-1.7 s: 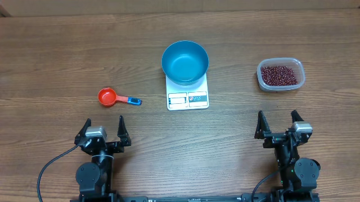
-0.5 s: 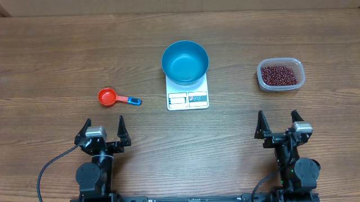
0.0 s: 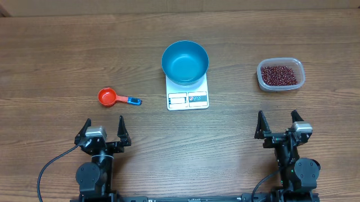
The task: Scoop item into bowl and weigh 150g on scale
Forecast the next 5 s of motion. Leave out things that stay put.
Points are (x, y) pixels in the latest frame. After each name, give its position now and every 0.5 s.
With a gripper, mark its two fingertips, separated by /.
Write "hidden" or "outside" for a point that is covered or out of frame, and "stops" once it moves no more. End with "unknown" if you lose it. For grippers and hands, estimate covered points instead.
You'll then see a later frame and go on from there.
robot's left gripper: (89, 120)/(119, 116) (89, 120)/(119, 116) (90, 120)/(119, 116) (89, 120)/(119, 116) (89, 119)/(119, 116) (89, 117)/(119, 115) (80, 122)/(112, 117) (71, 97)/(106, 89) (96, 101)/(124, 91) (90, 113)/(106, 93) (96, 108)/(104, 95)

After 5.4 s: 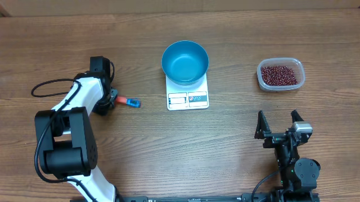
red scoop with blue handle tip: (115, 99) (119, 98) (126, 78) (124, 84) (129, 106) (149, 103) (158, 104) (170, 110) (180, 112) (183, 113) (184, 111)
robot's left gripper: (100, 105)/(104, 98) (104, 100)/(104, 100) (115, 78)/(115, 78) (111, 80)/(111, 80) (114, 108)/(114, 108) (137, 106)/(137, 106) (143, 107)/(143, 107) (157, 112)/(158, 112) (169, 114)/(170, 114) stops
robot's right gripper: (262, 112)/(292, 111) (262, 112)/(292, 111) (262, 112)/(292, 111) (262, 112)/(292, 111) (254, 114)/(276, 112) (241, 125)/(245, 122) (217, 121)/(223, 121) (183, 126)/(191, 123) (188, 116)/(193, 118) stops

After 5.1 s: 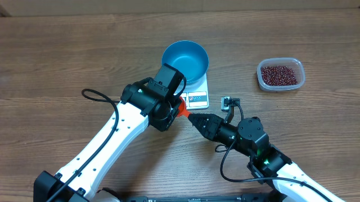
red scoop with blue handle tip: (184, 111) (184, 112) (186, 116) (200, 118) (224, 114) (234, 107) (241, 104) (246, 103) stops
robot's left gripper: (171, 112)/(171, 112) (170, 113)/(172, 110) (165, 120)/(175, 102) (160, 122)/(176, 98) (162, 118)/(173, 103) (186, 107)/(186, 107) (189, 97)/(190, 97) (195, 94)/(195, 94) stops
robot's right gripper: (190, 116)/(191, 117) (190, 117)/(190, 117) (190, 121)/(190, 121) (203, 123)/(203, 123) (230, 120)/(230, 120) (237, 116)/(237, 116) (245, 112)/(245, 112) (249, 112)/(249, 112) stops

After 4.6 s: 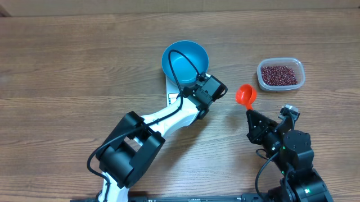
red scoop with blue handle tip: (248, 103) (248, 104) (248, 104) (248, 104) (250, 104) (255, 103) (260, 98) (257, 94) (260, 84) (263, 77) (260, 76)
robot's left gripper: (191, 92)/(191, 92) (192, 94)/(192, 94) (192, 94)/(192, 94) (192, 94)/(192, 94) (188, 102)/(188, 102) (193, 92)/(198, 94) (115, 75)/(151, 75) (94, 84)/(130, 80) (103, 75)/(141, 82) (122, 91)/(150, 111) (124, 87)/(151, 107)
robot's right gripper: (249, 112)/(250, 112) (249, 113)/(249, 113) (249, 113)/(249, 113) (249, 113)/(249, 113) (249, 113)/(249, 113) (257, 111)/(257, 111) (260, 106)/(260, 106) (262, 99)/(262, 99) (262, 95)/(262, 95) (259, 83)/(259, 83) (258, 83)/(258, 83)

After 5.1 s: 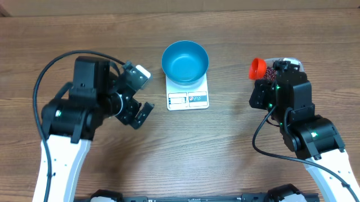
red scoop with blue handle tip: (260, 76) (260, 79) (259, 79) (259, 80) (259, 80) (259, 81) (270, 80) (295, 67) hidden hidden (294, 79)
robot's right gripper: (258, 83)/(258, 83) (258, 86)/(258, 86) (258, 86)/(258, 86) (258, 86)/(258, 86) (258, 87)/(258, 87) (258, 88)/(258, 88) (273, 88)/(273, 88) (292, 77)/(292, 77) (290, 68)/(290, 68) (287, 72)/(287, 72) (296, 76)/(296, 76)

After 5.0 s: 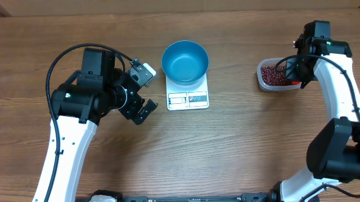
red scoop with blue handle tip: (294, 79) hidden (282, 78) (281, 78) (281, 78) (285, 78) (288, 78) (289, 79) (288, 77) (287, 75) (286, 73)
robot's right gripper: (296, 76)/(296, 76) (285, 82)/(285, 82) (281, 82)/(281, 82) (278, 82)/(278, 82) (277, 82)/(277, 82) (285, 83)/(285, 83) (292, 83)/(292, 83) (295, 83)/(295, 83) (294, 82)/(294, 82) (292, 80)/(292, 80) (292, 79)/(292, 79)

